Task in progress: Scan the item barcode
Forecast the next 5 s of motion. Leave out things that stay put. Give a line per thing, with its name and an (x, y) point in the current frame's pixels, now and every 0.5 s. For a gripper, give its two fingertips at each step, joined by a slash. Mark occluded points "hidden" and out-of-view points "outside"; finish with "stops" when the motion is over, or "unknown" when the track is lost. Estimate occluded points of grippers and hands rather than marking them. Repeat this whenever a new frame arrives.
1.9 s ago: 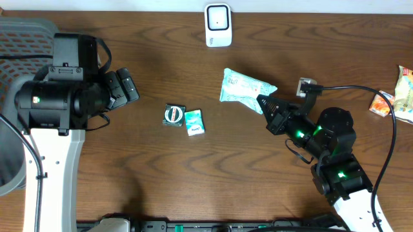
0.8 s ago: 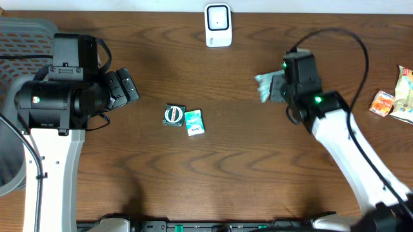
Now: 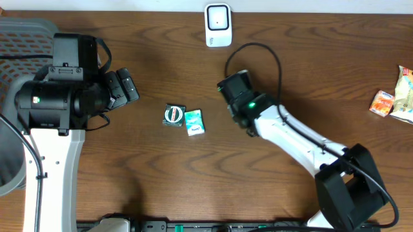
light teal wipes packet: (244, 103) (248, 102) (268, 103) (271, 106) (272, 108) (271, 107) (270, 107) (269, 107) (240, 66) (216, 9) (221, 17)
robot's right gripper: (248, 102)/(249, 102) (262, 98)/(262, 98) (273, 103)/(274, 103) (230, 125)/(252, 112) (256, 96)/(286, 99) (269, 98)/(285, 109) (267, 105)/(274, 111) (265, 111)/(265, 111) (235, 68)/(235, 68) (218, 12)/(218, 12) (224, 22)/(224, 22)

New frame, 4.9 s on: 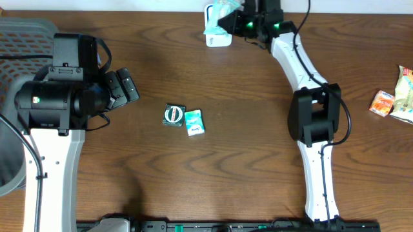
light teal wipes packet: (221, 17) (224, 18) (252, 25) (318, 44) (363, 64) (380, 83) (381, 86) stops
small teal tissue pack: (194, 122) (194, 122) (194, 122) (194, 122) (194, 122) (194, 122) (194, 122) (194, 122) (194, 122) (199, 121) (210, 119)
robot's right gripper: (221, 22)/(221, 22) (222, 22)/(222, 22) (231, 30)/(231, 30) (319, 33)/(319, 33) (381, 62)/(381, 62) (384, 66)/(408, 74) (353, 58)/(369, 66) (272, 70)/(284, 72) (210, 99)/(222, 95) (193, 118)/(204, 116) (210, 122)/(219, 121)

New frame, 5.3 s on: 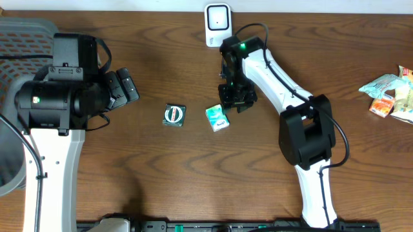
small teal tissue pack: (217, 118) (217, 118) (215, 119) hidden (210, 112) (206, 115) (207, 115) (207, 115) (212, 112) (217, 108) (217, 108)
robot's right gripper: (224, 113)/(236, 112) (208, 122)/(221, 114) (207, 124)/(217, 117) (216, 122)/(216, 122) (203, 106)/(203, 106) (218, 114)/(218, 114) (240, 107)/(240, 107) (207, 118)/(207, 118) (214, 115)/(214, 115) (221, 104)/(230, 103) (213, 98)/(236, 95)

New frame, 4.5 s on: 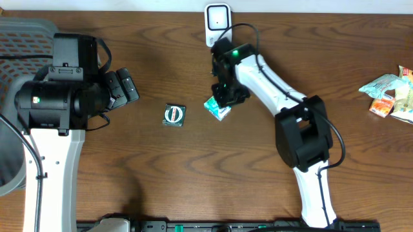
small teal tissue pack: (217, 108) (217, 108) (217, 108) (216, 111) (214, 113) (208, 107) (217, 84) (218, 80) (228, 71) (226, 72) (223, 73)
robot's right gripper: (221, 106)/(229, 104) (214, 97)/(236, 95) (214, 98)/(229, 96) (210, 108)/(218, 106) (215, 112)/(215, 112) (211, 102)/(211, 102) (218, 81)/(218, 81) (219, 77)/(219, 77) (229, 69)/(229, 69) (225, 71)/(225, 71) (225, 71)/(225, 71)

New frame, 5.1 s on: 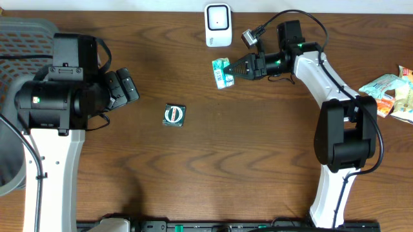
small teal tissue pack: (223, 73) (220, 75) (234, 82) (258, 93) (250, 99) hidden hidden hidden hidden hidden hidden
robot's right gripper: (225, 71)/(225, 71) (221, 73)/(221, 73) (230, 91)/(230, 91) (266, 89)/(266, 89) (256, 93)/(256, 93) (243, 74)/(243, 74) (237, 15)/(237, 15) outside (218, 10)/(218, 10) (221, 15)/(221, 15) outside

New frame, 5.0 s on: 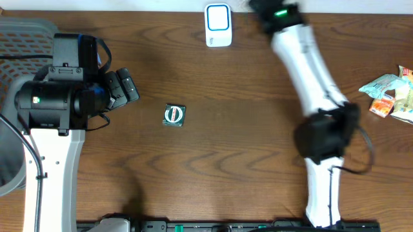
small teal tissue pack: hidden (385, 82) (388, 90) (393, 102) hidden (393, 102) stops
dark green box with round logo: (174, 115) (174, 115) (174, 115) (174, 115) (174, 115) (174, 115) (174, 115) (174, 115) (177, 115) (190, 115) (204, 115)
robot's right gripper: outside (382, 56)/(382, 56) (394, 80)/outside (353, 64)/(381, 78) (285, 49)/(304, 61) (206, 74)/(226, 73) (169, 98)/(197, 98) (163, 104)/(192, 105) (163, 105)/(192, 107) (165, 113)/(193, 114) (190, 114)/(216, 113)

